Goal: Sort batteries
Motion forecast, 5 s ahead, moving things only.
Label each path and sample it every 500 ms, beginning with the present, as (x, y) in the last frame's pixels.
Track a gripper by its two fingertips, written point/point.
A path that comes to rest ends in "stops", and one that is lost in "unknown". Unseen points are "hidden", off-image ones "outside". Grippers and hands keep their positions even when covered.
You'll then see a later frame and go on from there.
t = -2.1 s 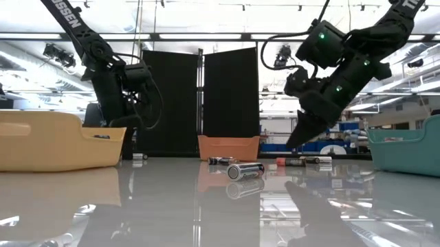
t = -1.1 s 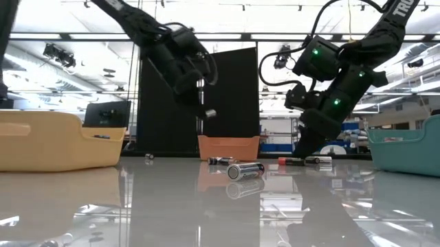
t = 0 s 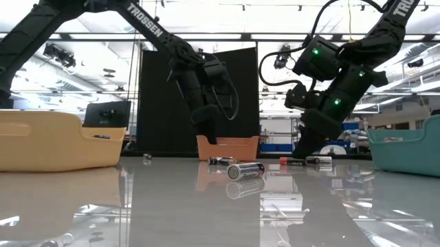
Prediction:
red and black battery: (293, 161) (292, 161) (290, 162) (287, 162) (285, 162) (284, 163) (286, 162) (288, 162) (291, 161) (290, 162) (287, 162)
slim dark battery: (311, 160) (311, 160) (310, 160) (310, 160) (310, 160) (310, 160) (307, 160) (305, 159) (305, 160) (303, 159) (300, 156)
robot's left gripper: (214, 148)/(214, 148) (223, 136)/(223, 137) (230, 117)/(231, 118) (223, 81)/(223, 81) (214, 79)/(215, 79) stops
robot's right gripper: (292, 162)/(292, 162) (292, 162)/(292, 162) (292, 162)/(292, 162) (286, 156)/(286, 156) (298, 135)/(301, 135) (313, 152)/(319, 151) (312, 165)/(316, 164) (313, 164)/(313, 163) (316, 165)/(315, 164) (314, 163)/(313, 162) (312, 159)/(311, 158)

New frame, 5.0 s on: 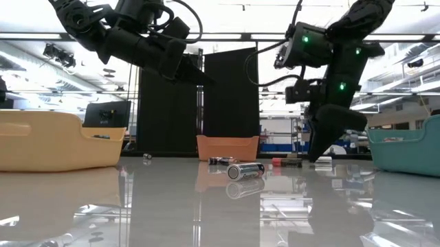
red and black battery: (287, 162) (285, 163) (285, 163) (287, 162) (289, 162) (293, 161) (296, 161) (298, 160) stops
slim dark battery: (300, 156) (335, 112) hidden hidden hidden hidden hidden hidden hidden hidden hidden
robot's left gripper: (214, 82)/(214, 82) (214, 83)/(214, 83) (213, 84)/(213, 84) (213, 85)/(213, 85) (213, 85)/(213, 85) (211, 88)/(212, 88) (211, 88)/(212, 88) (211, 90)/(211, 90) stops
robot's right gripper: (312, 159)/(311, 158) (369, 105)/(365, 106) outside outside/(435, 153) (418, 119)/(408, 121) (323, 110)/(322, 110) (297, 133)/(298, 133) (294, 161)/(295, 160) (292, 159)/(292, 159) (301, 137)/(301, 137) (318, 147)/(318, 145)

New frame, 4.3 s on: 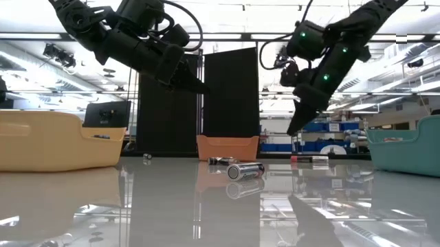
silver and black battery: (318, 159) (316, 159) (315, 159) (314, 153) (280, 131) (250, 128) (235, 143) hidden hidden hidden hidden
robot's left gripper: (210, 92)/(210, 91) (209, 92)/(210, 92) (209, 93)/(209, 93) (209, 89)/(209, 89) (210, 75)/(210, 75) (210, 75)/(210, 74) (210, 76)/(210, 76) (209, 77)/(209, 77) (208, 81)/(208, 80) stops
robot's right gripper: (289, 134)/(289, 134) (316, 143)/(316, 142) (321, 160)/(321, 159) (320, 161)/(320, 161) (291, 128)/(291, 128) (243, 128)/(243, 128) (240, 146)/(241, 146) (239, 146)/(240, 146) (242, 135)/(242, 135) (276, 125)/(276, 125) (305, 151)/(306, 151)

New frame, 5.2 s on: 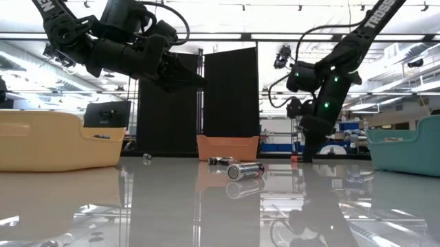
red and black battery: (302, 159) (283, 120) (264, 81) (250, 50) (252, 48) (253, 46) (254, 30) (192, 45) (100, 95) hidden hidden
robot's left gripper: (208, 83)/(208, 83) (209, 78)/(209, 77) (224, 62)/(224, 61) (240, 43)/(241, 36) (254, 36)/(255, 26) (256, 32)/(256, 29) (260, 18)/(260, 15) (214, 39)/(213, 38) (111, 95)/(107, 93) (90, 140)/(86, 140) (86, 161)/(81, 162)
robot's right gripper: (304, 160)/(306, 159) (305, 159)/(305, 159) (256, 99)/(257, 100) (250, 53)/(250, 55) (250, 50)/(250, 52) (250, 48)/(250, 50) (250, 45)/(250, 53) (261, 76)/(262, 78) (265, 89)/(265, 89) stops

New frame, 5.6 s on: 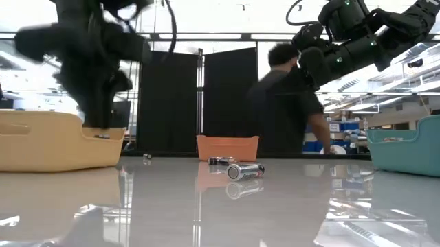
black and copper battery: (228, 161) (228, 161) (228, 161) (228, 161) (232, 161) (234, 162) (245, 141) hidden hidden hidden hidden
silver and black battery: (219, 161) (219, 161) (219, 161) (219, 161) (218, 161) (215, 161) (210, 160) (208, 160) stops
robot's left gripper: (103, 130)/(95, 129) (175, 83)/(175, 83) (197, 56)/(197, 56) (197, 49)/(197, 48) (197, 48)/(197, 48) (197, 47)/(197, 47) (197, 46)/(197, 46) (196, 43)/(196, 43) (196, 43)/(196, 43) (196, 44)/(196, 44) (190, 64)/(190, 64)
robot's right gripper: (266, 92)/(266, 92) (262, 100)/(262, 100) (242, 123)/(243, 123) (232, 143)/(239, 146) (229, 157)/(236, 157) (237, 164)/(240, 164) (242, 146)/(244, 146) (315, 90)/(315, 92) (439, 137)/(434, 138) outside/(435, 169) (412, 126)/(401, 127)

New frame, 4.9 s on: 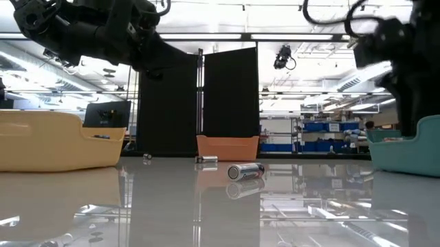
silver Energizer battery: (245, 172) (245, 172) (245, 172) (245, 172) (242, 171) (239, 142) (236, 115) (236, 139) hidden hidden hidden
robot's left gripper: (193, 59)/(193, 59) (181, 76)/(181, 76) (179, 82)/(179, 82) (173, 92)/(173, 92) (173, 92)/(173, 92) (177, 94)/(177, 94) (183, 96)/(183, 96) (184, 112)/(185, 112) (184, 113)/(184, 113) (185, 120)/(185, 120) (167, 134)/(167, 134)
robot's right gripper: (420, 138)/(410, 137) (341, 91)/(332, 96) (275, 108)/(263, 113) (271, 153)/(256, 154) (265, 179)/(254, 177) (258, 136)/(255, 135) (245, 114)/(244, 113) (240, 146)/(239, 145) (240, 150)/(239, 148) (247, 114)/(246, 114) (280, 117)/(280, 117)

